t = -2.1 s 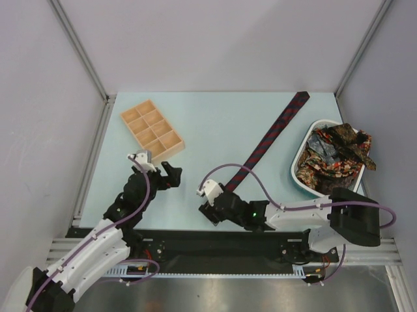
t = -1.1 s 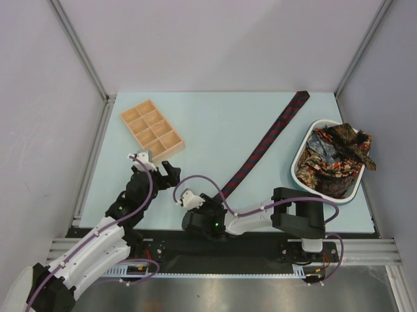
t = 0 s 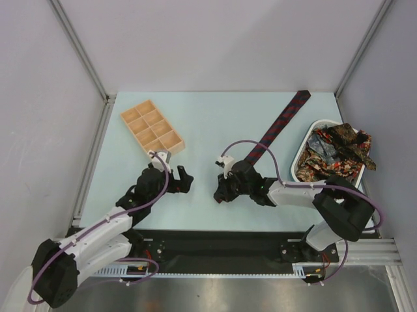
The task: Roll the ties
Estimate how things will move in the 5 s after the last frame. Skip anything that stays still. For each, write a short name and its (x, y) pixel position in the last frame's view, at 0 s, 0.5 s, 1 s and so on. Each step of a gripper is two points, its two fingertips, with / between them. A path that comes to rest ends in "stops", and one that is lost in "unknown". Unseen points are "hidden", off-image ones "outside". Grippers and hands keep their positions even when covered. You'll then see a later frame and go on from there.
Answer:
robot's left gripper: (173, 175)/(192, 177) (189, 176)/(207, 185) (203, 183)/(217, 197) (216, 188)/(226, 201) (217, 194)/(221, 200) (217, 194)/(221, 199) (215, 192)/(224, 202) (203, 173)/(220, 187) (208, 180)/(223, 196) (215, 180)/(229, 195) (220, 185)/(226, 192)
robot's right gripper: (215, 195)/(215, 195) (215, 196)/(216, 196) (216, 193)/(216, 193) (216, 192)/(216, 192) (216, 193)/(218, 193) (219, 191)/(221, 191) (220, 191)/(220, 191) (218, 189)/(218, 189) stops

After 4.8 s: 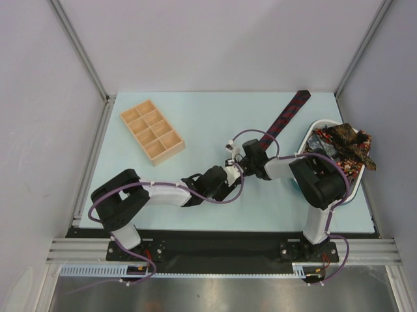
robot's right gripper: (218, 187)/(218, 187) (219, 188)/(219, 188) (221, 186)/(221, 186) (222, 187)/(222, 187) (222, 187)/(222, 187) (227, 182)/(230, 182) (225, 183)/(225, 183) (223, 186)/(223, 186) (223, 187)/(223, 187) (222, 187)/(222, 187) (227, 182)/(228, 182)

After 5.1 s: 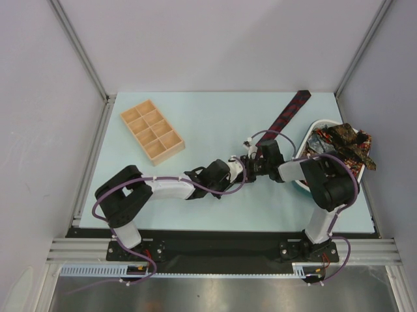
robot's left gripper: (222, 187)/(225, 190) (222, 187)/(225, 190) (222, 187)/(225, 190) (222, 187)/(225, 190) (222, 187)/(225, 190) (223, 188)/(225, 190) (223, 188)/(225, 190) (223, 188)/(225, 190) (223, 188)/(225, 190) (222, 187)/(226, 191) (213, 167)/(226, 176)
robot's right gripper: (228, 181)/(229, 181) (246, 165)/(260, 164) (250, 187)/(261, 184) (232, 220)/(241, 210) (212, 229)/(218, 218) (206, 214)/(210, 205) (214, 204)/(216, 195) (216, 197)/(218, 188) (219, 193)/(220, 189) stops

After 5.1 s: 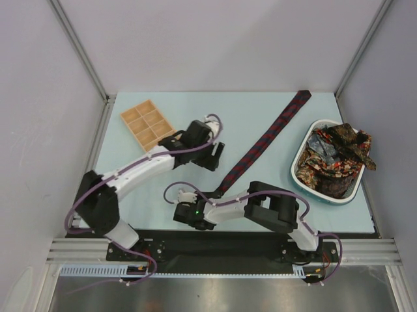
robot's left gripper: (202, 158)/(217, 165) (168, 156)/(187, 152) (168, 164)/(185, 158) (179, 169)/(198, 169) (195, 169)/(214, 177) (210, 166)/(226, 178) (214, 172)/(227, 185) (221, 176)/(228, 185) (223, 179)/(227, 184) (222, 176)/(230, 186) (224, 176)/(229, 182)
robot's right gripper: (219, 193)/(219, 191) (215, 191)/(216, 189) (215, 187)/(216, 185) (215, 182)/(216, 182) (218, 181)/(219, 181) (222, 176)/(222, 176) (224, 178)/(224, 178) stops

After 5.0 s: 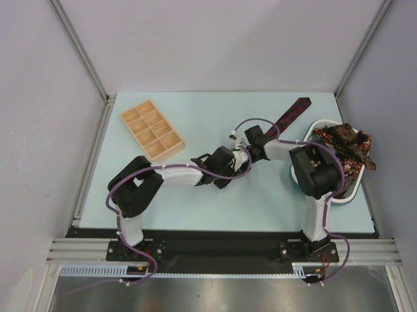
robot's left gripper: (224, 176)/(229, 182) (225, 177)/(229, 181) (225, 177)/(228, 181) (225, 177)/(229, 180) (226, 177)/(229, 181) (226, 178)/(229, 181) (226, 178)/(229, 181) (226, 178)/(229, 181) (222, 176)/(230, 182) (190, 154)/(207, 156) (170, 160)/(187, 154)
robot's right gripper: (226, 178)/(227, 178) (229, 173)/(232, 173) (248, 168)/(252, 168) (244, 193)/(250, 190) (224, 212)/(229, 206) (204, 202)/(208, 195) (214, 189)/(218, 181) (220, 184)/(223, 179) (221, 183)/(222, 181) (220, 185)/(222, 182) (217, 182)/(219, 179)

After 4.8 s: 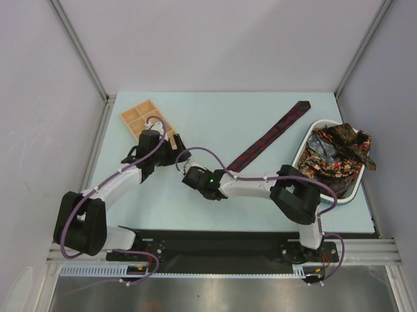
robot's left gripper: (173, 158)/(190, 154) (173, 160)/(189, 155) (185, 166)/(203, 167) (210, 167)/(227, 178) (214, 170)/(229, 183) (220, 176)/(227, 183) (221, 178)/(226, 183) (220, 175)/(228, 184) (224, 171)/(233, 180) (226, 172)/(231, 178) (226, 172)/(231, 177)
robot's right gripper: (218, 184)/(219, 181) (217, 181)/(220, 179) (221, 178)/(223, 177) (225, 175)/(227, 175) (226, 175)/(227, 175) (225, 175)/(228, 175) (225, 173)/(231, 174) (230, 173)/(231, 173) (230, 173)/(231, 173) (229, 172)/(233, 172) (245, 162)/(250, 163)

